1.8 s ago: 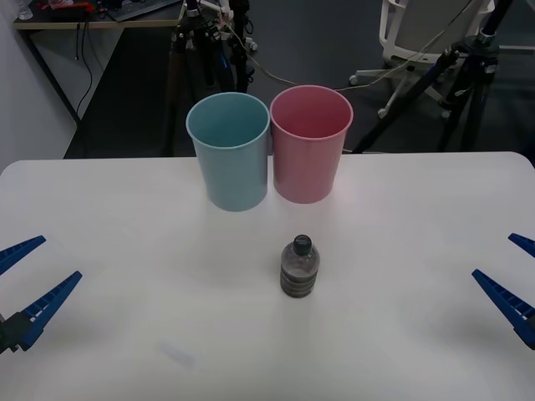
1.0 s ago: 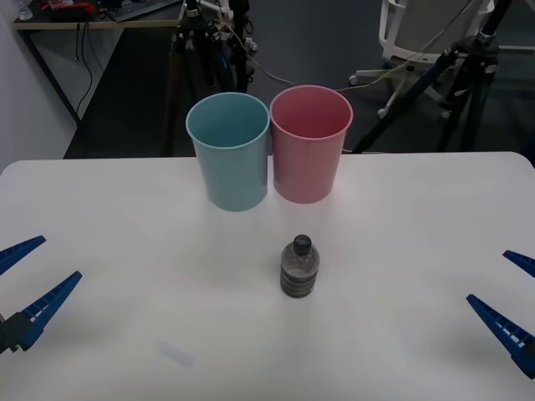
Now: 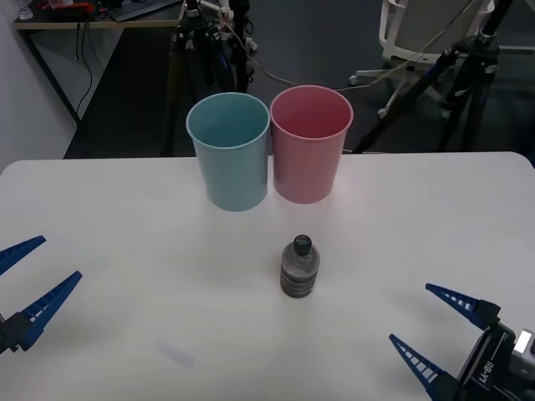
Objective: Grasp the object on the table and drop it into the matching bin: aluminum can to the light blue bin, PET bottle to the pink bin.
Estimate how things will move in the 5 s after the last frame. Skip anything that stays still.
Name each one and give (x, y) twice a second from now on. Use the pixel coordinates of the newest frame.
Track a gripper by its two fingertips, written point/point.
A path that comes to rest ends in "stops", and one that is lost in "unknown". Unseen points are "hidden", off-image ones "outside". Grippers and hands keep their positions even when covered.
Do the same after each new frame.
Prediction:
robot's right gripper: (396, 337)/(429, 290) (371, 337)/(404, 292) (328, 337)/(360, 291) (311, 323)/(346, 281) (293, 314)/(330, 276) (286, 299)/(324, 264) (278, 292)/(317, 259) (278, 282)/(318, 251) (269, 274)/(308, 244) (271, 265)/(304, 240) (285, 257)/(296, 249)

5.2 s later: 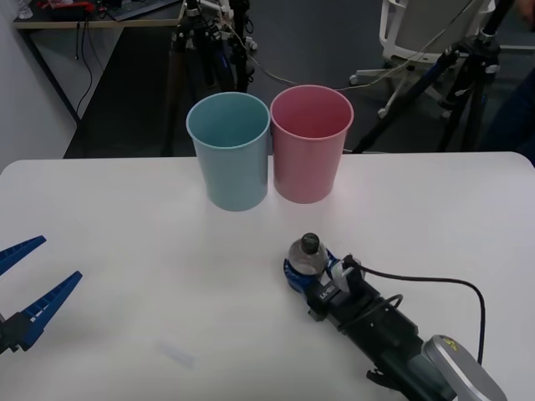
plastic bottle with black cap: (306, 264) (339, 268) (389, 260) (427, 208) (411, 142) (382, 76) (356, 44) (339, 50) (329, 66) (314, 138) (307, 157)
robot's right gripper: (290, 258)/(301, 250) (321, 263)/(332, 254) (370, 256)/(381, 246) (409, 205)/(420, 197) (401, 129)/(413, 123) (358, 73)/(370, 68) (337, 44)/(348, 41) (321, 49)/(333, 46) (313, 55)/(326, 52) (293, 57)/(336, 48) (293, 56)/(336, 47)

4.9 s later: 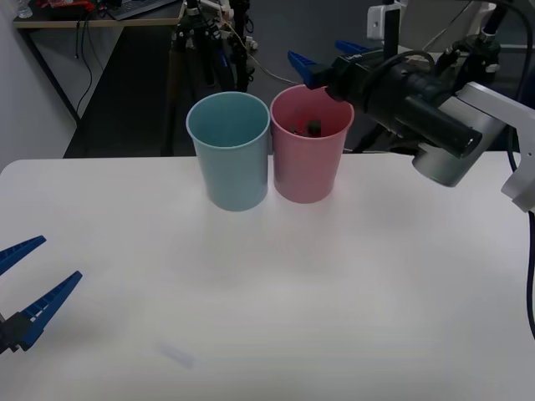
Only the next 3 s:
robot's right gripper: (293, 56)/(336, 47) (304, 53)/(346, 45) (330, 68)/(371, 55) (371, 106)/(408, 85) (413, 158)/(448, 125) (426, 214)/(460, 180) (413, 277)/(442, 235)

